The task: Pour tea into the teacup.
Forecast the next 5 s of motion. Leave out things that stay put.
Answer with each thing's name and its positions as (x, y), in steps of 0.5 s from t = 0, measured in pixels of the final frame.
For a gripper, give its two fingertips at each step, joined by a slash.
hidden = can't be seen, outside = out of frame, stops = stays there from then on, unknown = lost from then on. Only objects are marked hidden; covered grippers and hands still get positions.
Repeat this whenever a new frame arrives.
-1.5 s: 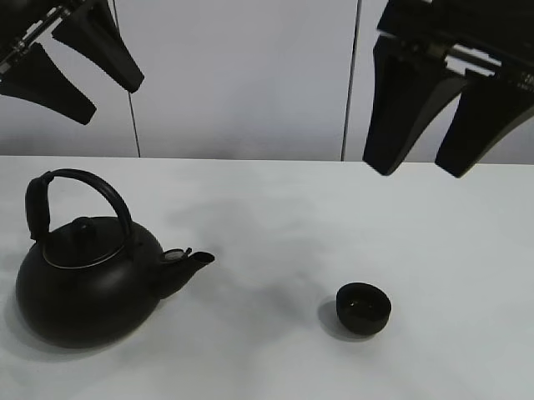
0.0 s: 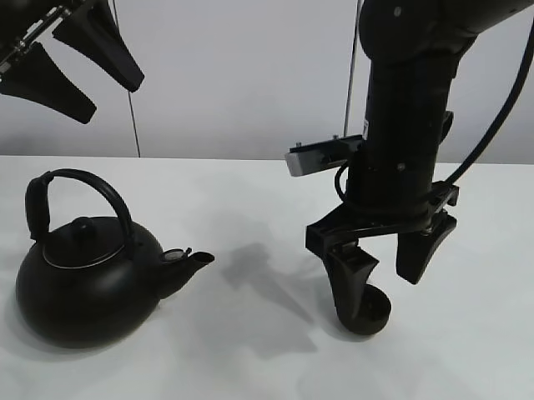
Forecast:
small black teacup: (363, 308) (363, 308) (364, 305) (334, 290) (264, 267) (262, 303) stops
right gripper: (349, 321)/(407, 279) (338, 324)/(399, 291) (337, 321)/(389, 296) (309, 304)/(349, 289) (237, 283)/(278, 268) (239, 319)/(280, 301) (237, 324)/(283, 297) (266, 251)/(312, 234) (419, 201)/(466, 191) outside outside

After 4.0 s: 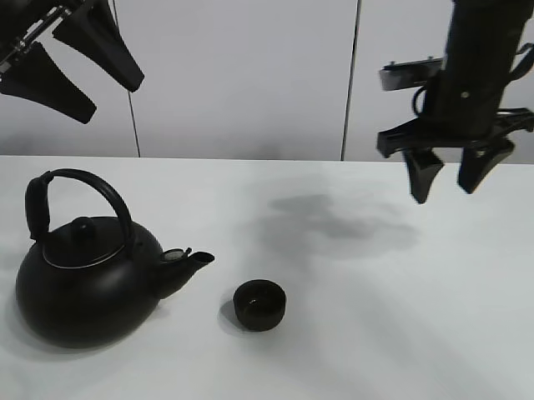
left gripper: (138, 85)/(89, 117) (138, 85)/(89, 117) (138, 85)/(89, 117) (138, 85)/(89, 117) (138, 85)/(89, 117) (138, 81)/(90, 112) (139, 77)/(92, 107) outside outside outside (29, 173)/(0, 199)

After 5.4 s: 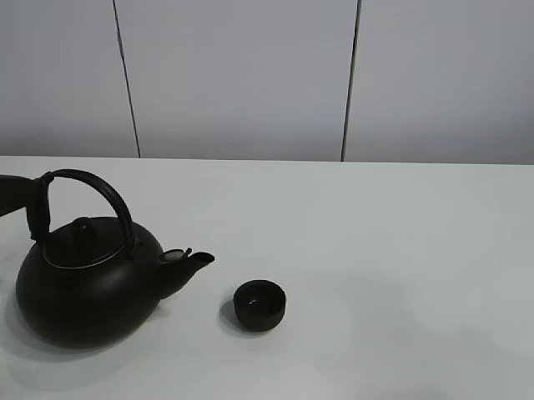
black teapot: (97, 268) (97, 268) (93, 268) (87, 268) (83, 277) (125, 226) (150, 196) (139, 208) (133, 208) (135, 210) (146, 218)
left gripper: (42, 190)/(0, 218) (43, 202)/(64, 213) (56, 196)/(65, 202) (52, 189)/(59, 194) (54, 193)/(62, 198) (95, 142)/(103, 147) (122, 114)/(130, 119) (114, 126)/(121, 131) (106, 129)/(113, 134) (109, 130)/(116, 136) (123, 137)/(129, 143)

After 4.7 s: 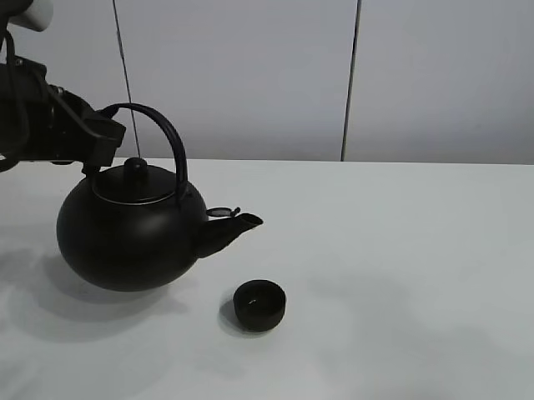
black teapot: (140, 212) (151, 222) (152, 224) (150, 225) (148, 226) (146, 227) (145, 227) (144, 229) (144, 230) (154, 219) (135, 215)
left gripper: (117, 131)/(124, 137) (127, 142)/(134, 148) (131, 145)/(132, 157) (133, 146)/(128, 165) (135, 147)/(123, 173) (135, 148)/(121, 176) (135, 149)/(121, 178) (135, 150)/(117, 184) (134, 150)/(116, 186) (131, 141)/(127, 160) (92, 138)/(100, 144)

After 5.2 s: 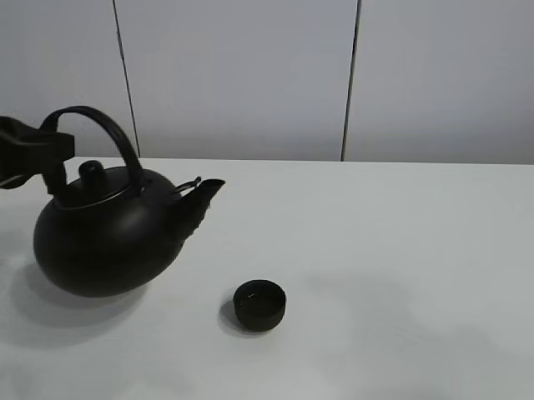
black teapot: (115, 217) (46, 294) (40, 287) (30, 274) (35, 285) (41, 291) stops
left gripper: (67, 141)/(74, 147) (11, 204)/(19, 210) (3, 201)/(10, 206) outside (2, 205)/(8, 210) (6, 203)/(13, 209) (10, 198)/(17, 205) outside outside outside outside

